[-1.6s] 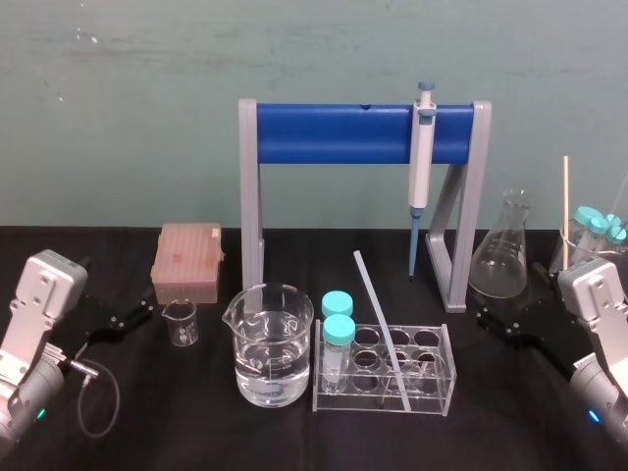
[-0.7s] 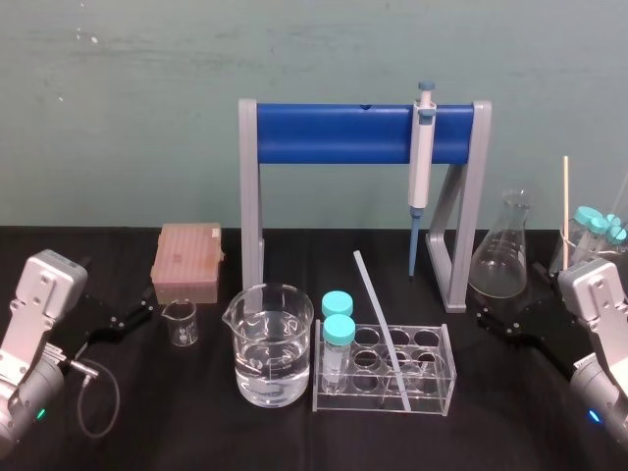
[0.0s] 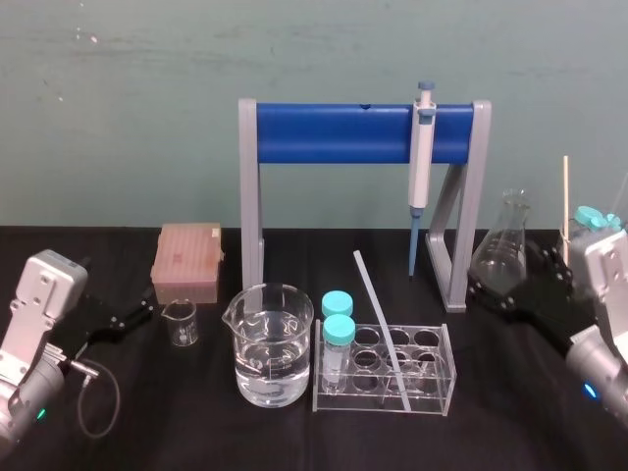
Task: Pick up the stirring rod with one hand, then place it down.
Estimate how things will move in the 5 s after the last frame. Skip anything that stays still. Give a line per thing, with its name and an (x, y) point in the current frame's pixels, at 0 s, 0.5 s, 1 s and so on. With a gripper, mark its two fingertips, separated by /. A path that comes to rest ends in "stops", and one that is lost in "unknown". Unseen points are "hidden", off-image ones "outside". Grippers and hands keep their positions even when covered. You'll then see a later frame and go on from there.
white stirring rod: (384, 331) (384, 331) (384, 331) (384, 331) (384, 331) (384, 331) (384, 331) (389, 329) (388, 313) (399, 270) (422, 211)
robot's right gripper: (471, 272)/(525, 247) (381, 232)/(428, 212) (343, 258)/(387, 233) (340, 274)/(383, 250) (334, 283)/(377, 258) (334, 282)/(375, 258) (342, 276)/(366, 262) (356, 272)/(360, 269) (358, 253)/(362, 251) (369, 226)/(374, 223) (416, 125)/(421, 122)

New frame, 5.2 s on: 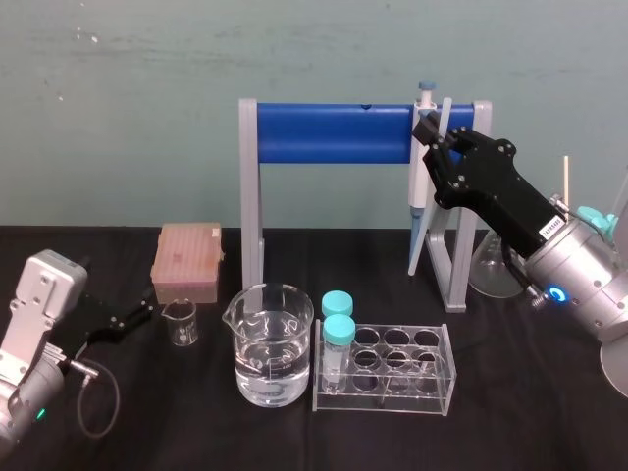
white stirring rod: (432, 187) (432, 195) (432, 202) (430, 205) (428, 207) (427, 210) (425, 214) (422, 230) (416, 275) (406, 287) (398, 304)
robot's right gripper: (418, 120)/(423, 117) (418, 129)/(422, 127) (416, 135)/(420, 132) (413, 139)/(417, 137) (411, 142)/(416, 140) (410, 145)/(414, 142) (408, 149)/(412, 146) (402, 167)/(406, 164) (396, 215)/(399, 212) (382, 231)/(385, 227) (373, 253)/(376, 249)

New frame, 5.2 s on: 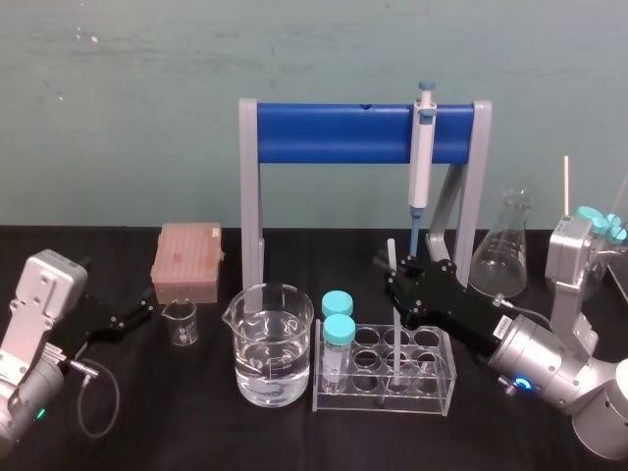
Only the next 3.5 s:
white stirring rod: (395, 312) (394, 322) (394, 323) (390, 326) (383, 331) (379, 335) stops
robot's right gripper: (371, 260)/(374, 257) (369, 270)/(372, 267) (369, 271)/(372, 267) (361, 274)/(374, 260) (352, 281)/(381, 252) (399, 236)/(444, 213) (470, 274)/(524, 269) (471, 272)/(525, 266)

